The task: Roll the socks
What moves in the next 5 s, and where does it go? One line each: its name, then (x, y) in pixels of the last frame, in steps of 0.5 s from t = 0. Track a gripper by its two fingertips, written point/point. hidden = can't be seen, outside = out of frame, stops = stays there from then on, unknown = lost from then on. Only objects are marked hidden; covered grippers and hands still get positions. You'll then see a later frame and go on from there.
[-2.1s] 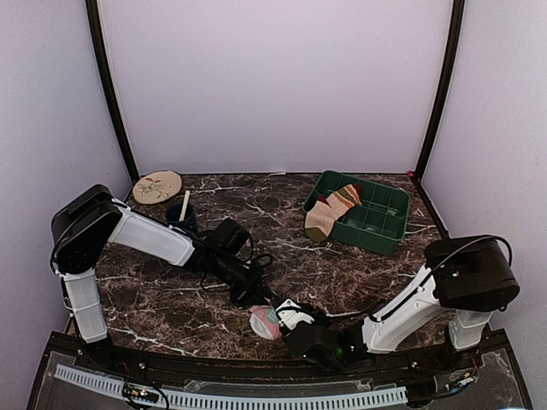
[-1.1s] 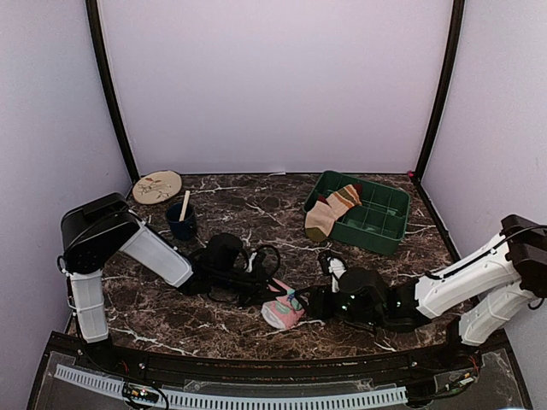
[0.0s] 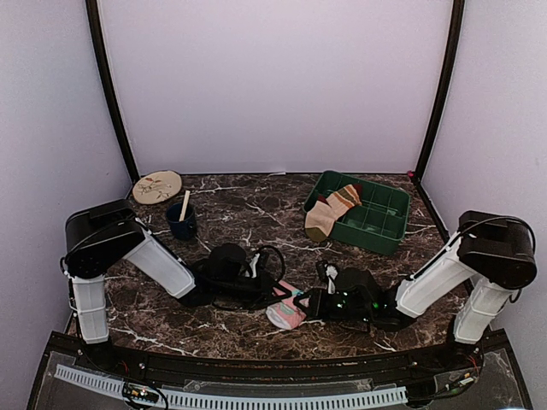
pink patterned sock: (286, 307) (285, 307) (282, 308) (280, 310) (282, 313) (284, 315) (283, 315) (286, 317) (292, 309) (295, 300) (298, 295)
robot's left gripper: (289, 297)/(290, 296) (270, 299)/(279, 294) (267, 301)/(278, 292) (271, 298)/(285, 284) (279, 308)/(294, 293) (285, 307)/(292, 300) (288, 311)/(295, 304) (293, 307)/(294, 306) (295, 299)/(296, 298) (294, 292)/(295, 292) (296, 293)/(298, 293)
robot's right gripper: (294, 301)/(301, 302) (295, 299)/(298, 299) (288, 303)/(291, 301) (290, 305)/(292, 303) (292, 308)/(294, 306) (292, 309)/(295, 306) (293, 310)/(295, 308) (293, 312)/(299, 307) (300, 306)/(316, 297) (310, 295)/(325, 292) (307, 285)/(320, 287)

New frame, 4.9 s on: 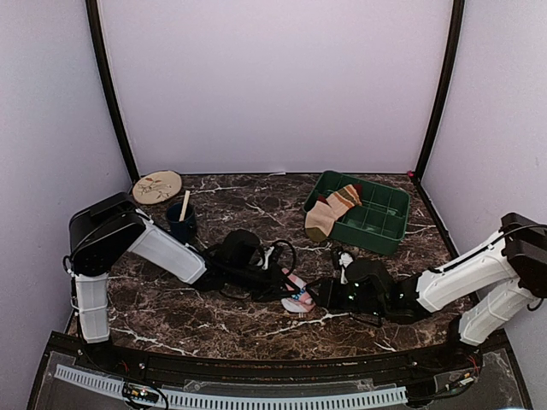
pink patterned sock: (297, 296) (298, 295) (300, 296) (301, 297) (301, 297) (298, 304) (296, 306) (299, 308) (300, 309) (303, 309) (307, 311)
robot's left gripper: (296, 292)/(298, 292) (295, 297)/(297, 297) (297, 301)/(298, 300) (299, 302)/(300, 301) (299, 302)/(300, 302) (288, 308)/(294, 306) (271, 314)/(281, 311) (283, 309)/(303, 299) (281, 310)/(292, 305) (289, 310)/(292, 309) (293, 313)/(296, 312)
robot's right gripper: (307, 286)/(321, 288) (308, 284)/(320, 286) (299, 285)/(310, 287) (296, 289)/(307, 289) (294, 291)/(296, 291) (290, 298)/(292, 298) (290, 299)/(292, 299) (293, 300)/(295, 300) (293, 300)/(295, 300) (295, 301)/(297, 301) (296, 302)/(303, 302)

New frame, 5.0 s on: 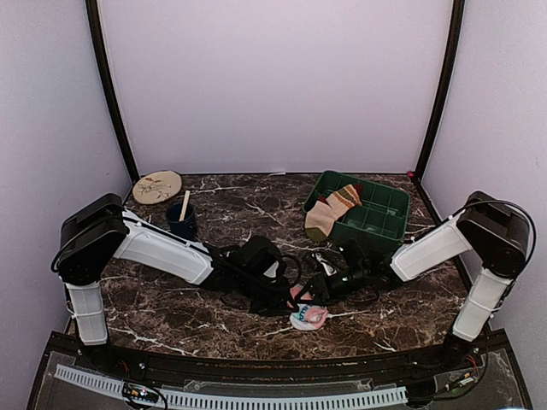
pink patterned sock: (308, 311) (308, 311) (305, 313) (305, 313) (313, 279) (331, 205) (366, 193) (372, 213) (369, 222) (373, 224) (374, 225)
robot's left gripper: (293, 313)/(296, 312) (293, 312)/(296, 312) (289, 313)/(294, 311) (254, 289)/(271, 285) (244, 264)/(260, 258) (251, 231)/(266, 224) (260, 230)/(274, 223) (262, 227)/(276, 220) stops
robot's right gripper: (296, 302)/(303, 302) (298, 305)/(303, 305) (297, 309)/(299, 309) (301, 311)/(303, 311) (305, 276)/(307, 277) (337, 185)/(340, 186) (367, 182)/(370, 182) (376, 194)/(379, 195) (376, 211)/(378, 213) (384, 214)/(386, 215) (382, 214)/(385, 216)

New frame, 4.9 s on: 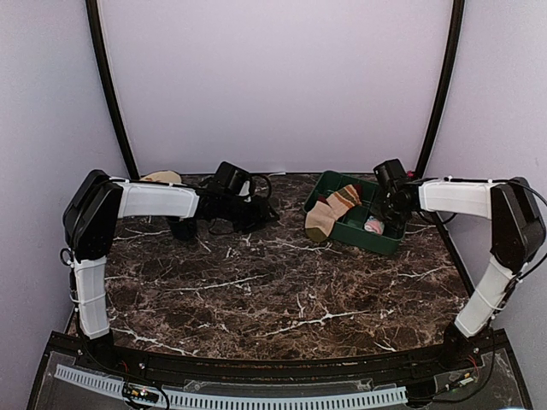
robot's left gripper: (265, 224)/(278, 218) (267, 223)/(280, 216) (268, 221)/(281, 214) (266, 226)/(279, 218) (264, 231)/(277, 223) (263, 231)/(276, 223) (261, 233)/(274, 225) (262, 232)/(275, 224) (262, 234)/(275, 226) stops
robot's right gripper: (383, 214)/(386, 216) (378, 221)/(381, 222) (375, 224)/(378, 225) (370, 216)/(384, 220) (373, 206)/(387, 211) (375, 208)/(383, 211) (376, 215)/(381, 217) (375, 222)/(380, 224) (373, 211)/(385, 215) (372, 191)/(386, 196) (351, 189)/(365, 195)

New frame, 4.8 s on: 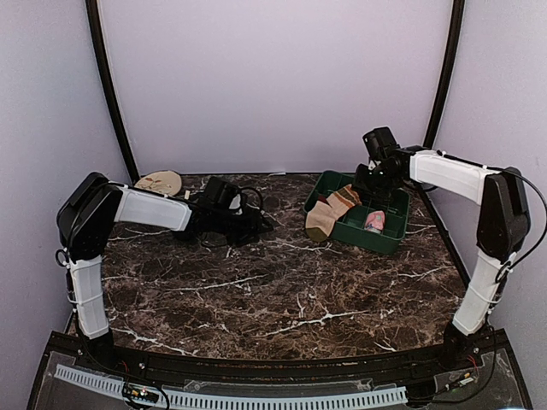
beige striped sock: (331, 211) (330, 212) (329, 212) (328, 213) (327, 213) (332, 211) (331, 214) (325, 210) (286, 227) (249, 271) (277, 238)
robot's left gripper: (260, 237)/(273, 229) (260, 235)/(273, 226) (259, 236)/(273, 227) (259, 236)/(273, 227) (259, 236)/(273, 228) (259, 236)/(273, 228) (258, 235)/(272, 227) (254, 231)/(268, 223) (218, 224)/(232, 213) (174, 223)/(188, 209) (178, 236)/(195, 222)
robot's right gripper: (355, 187)/(369, 193) (347, 198)/(360, 205) (345, 201)/(357, 209) (347, 203)/(352, 207) (350, 205)/(350, 205) (354, 203)/(354, 203) (351, 196)/(353, 198) (339, 192)/(339, 192) (292, 184)/(292, 184) (247, 242)/(247, 242) (271, 192)/(271, 192)

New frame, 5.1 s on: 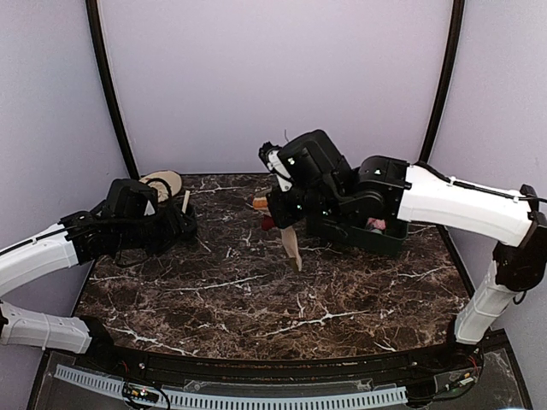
beige striped sock: (283, 231) (265, 303) (262, 319) (262, 319) (262, 319) (262, 319) (262, 319) (262, 318) (261, 319) (266, 314) (271, 308)
robot's left gripper: (179, 237)/(195, 223) (174, 241)/(191, 226) (189, 248)/(207, 235) (221, 282)/(242, 276) (219, 292)/(240, 285) (218, 297)/(238, 290) (216, 294)/(236, 286) (215, 293)/(234, 284) stops
robot's right gripper: (271, 199)/(271, 199) (234, 309)/(242, 294) (253, 288)/(268, 275) (280, 304)/(296, 297) (254, 313)/(268, 310) (242, 301)/(255, 299) (241, 298)/(253, 295) (240, 301)/(249, 299) (244, 299)/(244, 299) (244, 290)/(244, 290) (257, 280)/(257, 280)

